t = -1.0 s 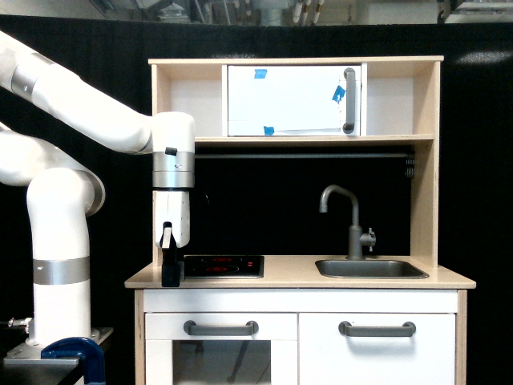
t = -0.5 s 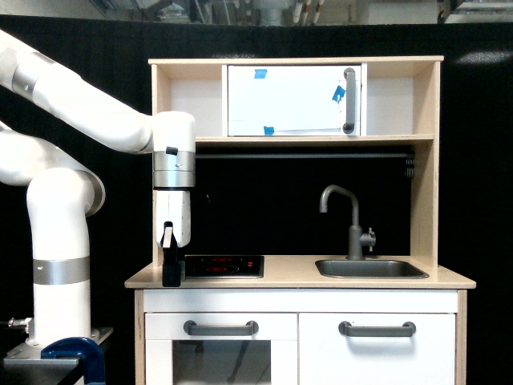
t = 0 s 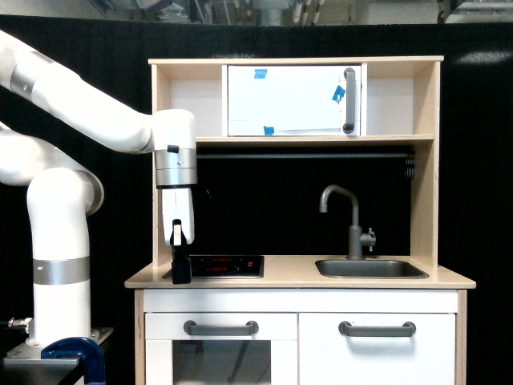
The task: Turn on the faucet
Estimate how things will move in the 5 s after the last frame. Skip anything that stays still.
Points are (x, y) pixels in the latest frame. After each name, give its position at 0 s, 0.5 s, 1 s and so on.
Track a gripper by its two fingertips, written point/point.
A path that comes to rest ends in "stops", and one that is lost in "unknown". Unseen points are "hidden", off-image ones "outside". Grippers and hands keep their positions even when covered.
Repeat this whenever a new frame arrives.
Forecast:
gripper: (185, 270)/(182, 278) (198, 265)/(208, 273) (211, 254)/(234, 262) (231, 240)/(264, 247) (251, 231)/(290, 236) (257, 230)/(296, 235) (255, 228)/(294, 232) (254, 224)/(293, 226) (254, 218)/(293, 220) (257, 209)/(296, 211) (261, 200)/(299, 202)

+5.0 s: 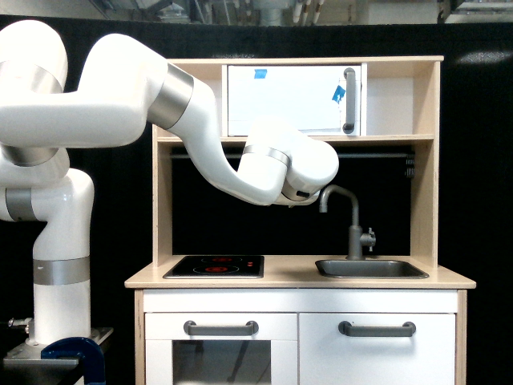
gray toy faucet: (349, 222) (349, 222) (349, 222) (349, 222) (349, 222) (349, 222) (349, 222) (351, 222) (354, 222) (358, 222) (361, 222)
gripper: (261, 200)/(299, 202) (254, 193)/(290, 195) (251, 197)/(287, 199) (258, 197)/(293, 199) (265, 199)/(298, 201) (271, 200)/(304, 202) (278, 202)/(310, 204) (287, 203)/(320, 205) (298, 200)/(330, 202) (308, 198)/(341, 200) (313, 199)/(347, 201)

